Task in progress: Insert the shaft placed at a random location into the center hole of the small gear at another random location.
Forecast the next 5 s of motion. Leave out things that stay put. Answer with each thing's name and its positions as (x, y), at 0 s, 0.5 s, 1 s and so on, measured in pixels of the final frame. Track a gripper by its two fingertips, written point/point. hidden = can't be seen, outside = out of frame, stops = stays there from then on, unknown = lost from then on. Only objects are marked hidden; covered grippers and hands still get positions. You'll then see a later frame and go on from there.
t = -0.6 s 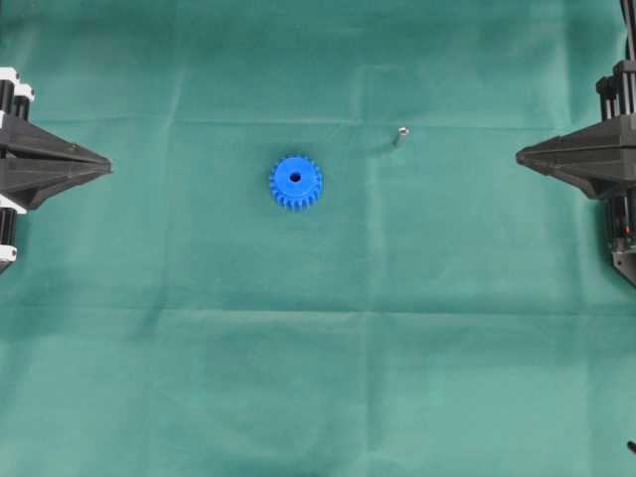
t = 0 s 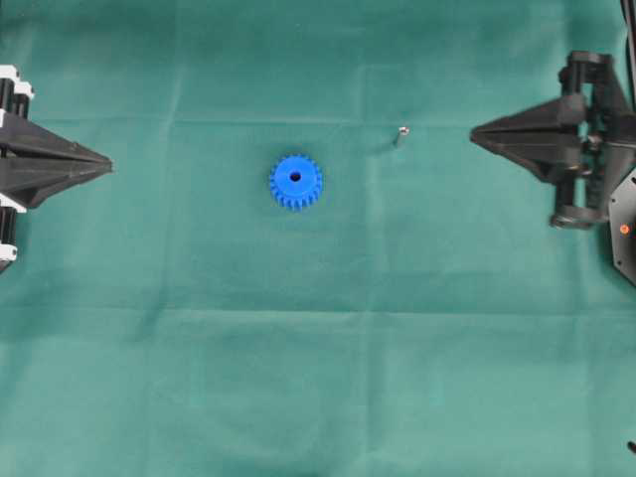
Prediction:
small metal shaft: (401, 136) (401, 136) (401, 136) (401, 136) (401, 132) (385, 133) (358, 140) (332, 147) (314, 155) (302, 163) (295, 170)
robot's right gripper: (466, 141)/(467, 124) (403, 147)/(418, 89) (387, 152)/(402, 101) (389, 135)/(395, 115) (390, 128)/(393, 121) (395, 112)/(397, 103) (390, 113)/(392, 104) (330, 138)/(331, 129) (283, 157)/(284, 148) (277, 162)/(278, 153) (280, 171)/(281, 162)

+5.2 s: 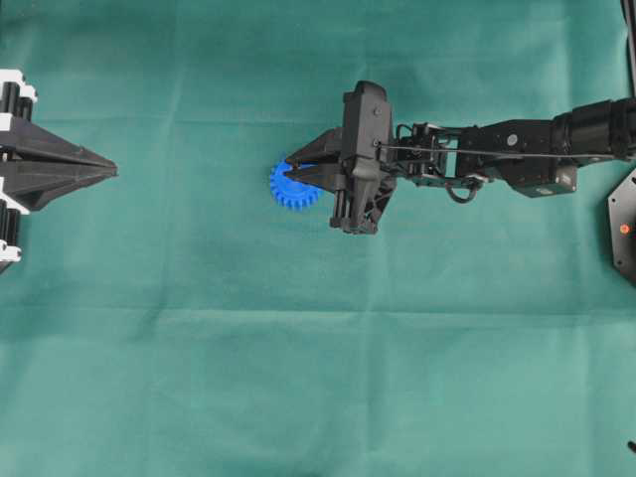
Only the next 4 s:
robot's right gripper: (280, 171)/(280, 162) (280, 174)/(281, 166) (280, 177)/(281, 169) (279, 181)/(281, 164) (276, 195)/(282, 149) (273, 186)/(279, 136) (318, 185)/(323, 134) (371, 185)/(376, 132) (383, 185)/(388, 132)

